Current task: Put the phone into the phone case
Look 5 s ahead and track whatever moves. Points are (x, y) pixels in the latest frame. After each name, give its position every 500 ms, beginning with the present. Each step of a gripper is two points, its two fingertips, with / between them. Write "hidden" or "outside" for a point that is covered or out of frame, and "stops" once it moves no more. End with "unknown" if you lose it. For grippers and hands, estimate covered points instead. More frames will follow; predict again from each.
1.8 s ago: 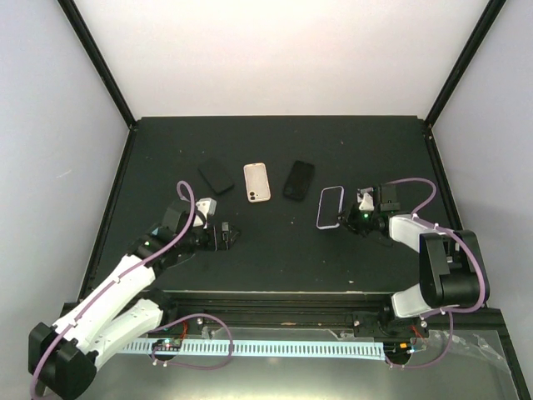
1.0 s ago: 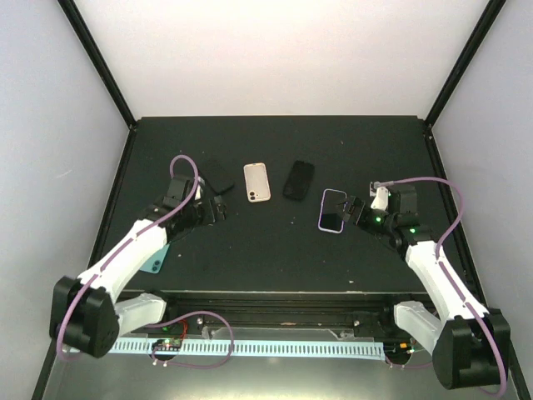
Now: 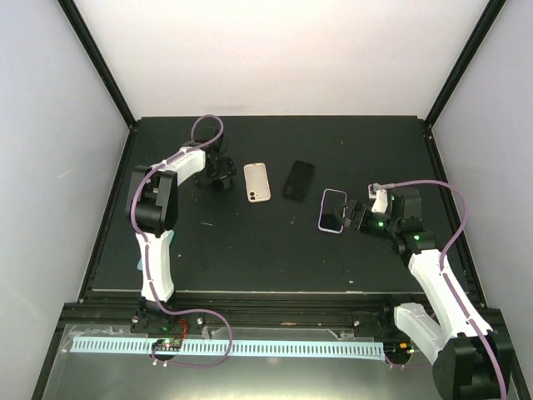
black phone: (217, 177) (217, 177) (217, 178) (223, 187) (226, 189) (227, 196) (228, 216) (230, 222) stops
black phone case: (299, 180) (299, 180) (299, 180) (299, 180) (299, 180) (299, 180) (299, 180) (299, 180) (299, 180) (295, 187) (295, 216)
robot's left gripper: (205, 184)/(230, 174) (205, 185)/(229, 175) (210, 189)/(232, 182) (214, 202)/(237, 197) (216, 193)/(241, 189) (216, 197)/(237, 194) (214, 220)/(236, 218) (217, 234)/(236, 232) (212, 230)/(237, 227) (210, 226)/(236, 222) (212, 214)/(241, 210)
robot's right gripper: (332, 209)/(350, 217) (331, 209)/(350, 217) (330, 209)/(347, 216) (331, 211)/(348, 217) (331, 214)/(348, 221) (333, 213)/(350, 221) (318, 206)/(326, 209) (305, 191)/(312, 194) (304, 186)/(311, 189) (305, 191)/(306, 191) (307, 220)/(308, 220)

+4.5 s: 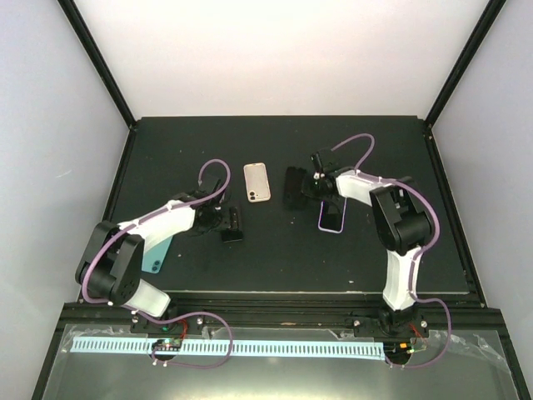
black phone: (231, 223) (232, 223) (232, 223) (232, 223) (232, 223) (237, 227) (251, 236) (262, 242) (269, 246) stops
black phone case: (295, 188) (295, 218) (283, 253) (275, 252) (272, 252) stops
robot's left gripper: (209, 225)/(236, 222) (212, 214)/(241, 210) (214, 220)/(242, 217) (216, 220)/(243, 218) (218, 219)/(241, 217) (223, 224)/(245, 223) (242, 230)/(263, 226) (253, 242)/(273, 236) (256, 242)/(277, 235) (252, 237)/(276, 231) (245, 248)/(265, 244)
robot's right gripper: (306, 193)/(306, 193) (307, 225)/(307, 225) (295, 258)/(296, 258) (282, 255)/(286, 255) (279, 248)/(287, 248) (284, 242)/(293, 242) (277, 247)/(286, 247) (268, 253)/(275, 254) (272, 256)/(273, 257) (277, 263)/(278, 263) (274, 260)/(275, 261)

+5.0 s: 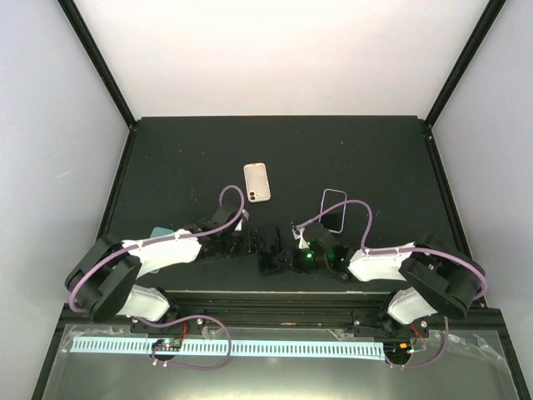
black phone: (269, 248) (268, 249) (274, 251) (276, 250) (278, 249) (278, 250) (280, 251) (278, 251) (270, 254) (266, 255) (263, 254)
robot's left gripper: (245, 248)/(265, 245) (254, 246)/(266, 245) (254, 248)/(264, 247) (255, 246)/(264, 245) (257, 246)/(266, 245) (258, 245)/(265, 244) (257, 246)/(264, 245) (258, 249)/(264, 248) (255, 252)/(259, 251) (251, 254)/(257, 253) (249, 254)/(256, 253)
robot's right gripper: (273, 260)/(275, 261) (272, 261)/(273, 262) (279, 261)/(289, 262) (276, 259)/(287, 260) (273, 254)/(288, 255) (271, 252)/(283, 255) (280, 243)/(295, 245) (274, 244)/(288, 247) (270, 245)/(281, 252) (267, 245)/(276, 252) (267, 247)/(272, 251)

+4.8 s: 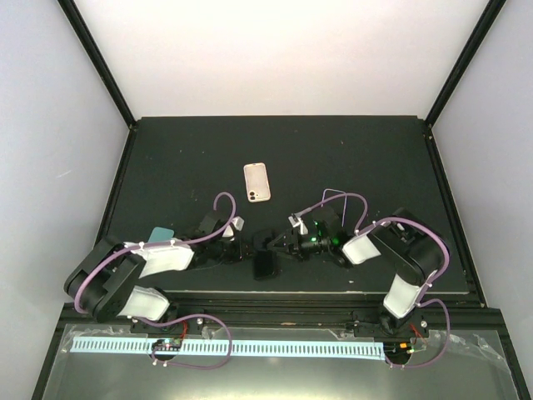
black phone: (264, 254) (262, 253) (260, 253) (261, 253) (263, 254) (262, 246) (261, 243) (261, 243) (261, 241) (263, 238) (263, 236)
black phone case: (266, 254) (263, 253) (261, 253) (262, 253) (263, 254) (262, 246) (261, 243) (261, 243) (261, 241) (263, 238) (263, 236)
robot's left gripper: (250, 254)/(256, 252) (247, 255)/(253, 253) (245, 254)/(252, 252) (244, 254)/(252, 252) (244, 254)/(252, 252) (240, 254)/(253, 250) (250, 247)/(254, 246) (253, 245)/(254, 244) (253, 243)/(253, 243) (253, 240)/(254, 240) (255, 237)/(256, 237)
robot's right gripper: (268, 247)/(273, 252) (265, 246)/(270, 249) (265, 244)/(268, 246) (264, 244)/(270, 248) (268, 247)/(270, 248) (269, 241)/(270, 241) (270, 237)/(270, 238) (271, 237)/(272, 239) (269, 251)/(271, 253) stops

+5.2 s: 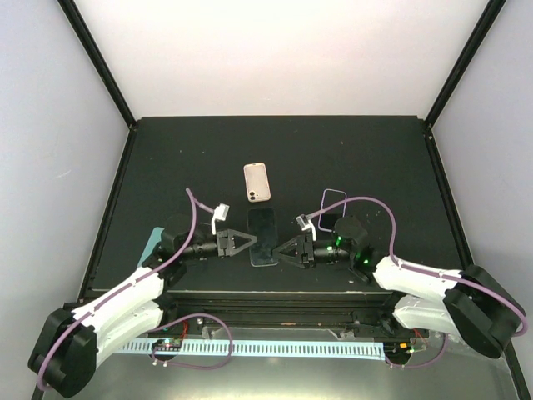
black phone: (263, 237) (262, 233) (263, 237) (262, 245) (263, 252) (263, 252) (268, 248) (280, 237) (290, 230) (294, 228) (298, 227)
black phone case: (263, 237) (262, 233) (263, 237) (262, 245) (263, 252) (263, 252) (268, 248) (280, 237) (290, 230) (294, 228) (298, 227)
robot's left gripper: (255, 239)/(256, 239) (254, 234)/(255, 234) (255, 238)/(255, 237) (254, 245)/(254, 245) (255, 254)/(255, 254) (255, 253)/(256, 254) (251, 253)/(256, 253) (231, 244)/(252, 241) (188, 231)/(216, 220) (152, 241)/(176, 219) (134, 252)/(152, 226)
robot's right gripper: (273, 253)/(276, 256) (271, 253)/(272, 256) (273, 256)/(274, 258) (269, 238)/(279, 236) (268, 238)/(276, 236) (271, 231)/(272, 231) (271, 232)/(272, 232) (287, 213)/(289, 213) (297, 211)/(298, 212) (299, 209)/(301, 210) (305, 200)/(318, 204)

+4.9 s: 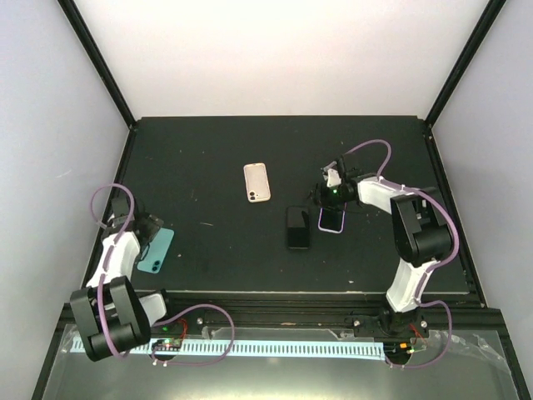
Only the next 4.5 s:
teal phone: (156, 250) (156, 250) (156, 250) (178, 252) (178, 252) (178, 252) (179, 251) (182, 247) stops
robot's left gripper: (134, 252)/(152, 225) (133, 248)/(148, 223) (143, 248)/(156, 220) (166, 260)/(175, 231) (158, 259)/(176, 233) (163, 260)/(186, 238) (170, 256)/(196, 238) (175, 254)/(201, 237) (172, 254)/(197, 237) (176, 253)/(196, 239)
robot's right gripper: (305, 201)/(318, 205) (301, 189)/(322, 194) (303, 188)/(324, 192) (304, 190)/(324, 193) (304, 201)/(324, 206) (303, 199)/(323, 203) (303, 198)/(323, 203) (303, 199)/(323, 203) (305, 201)/(324, 205) (302, 213)/(321, 216)

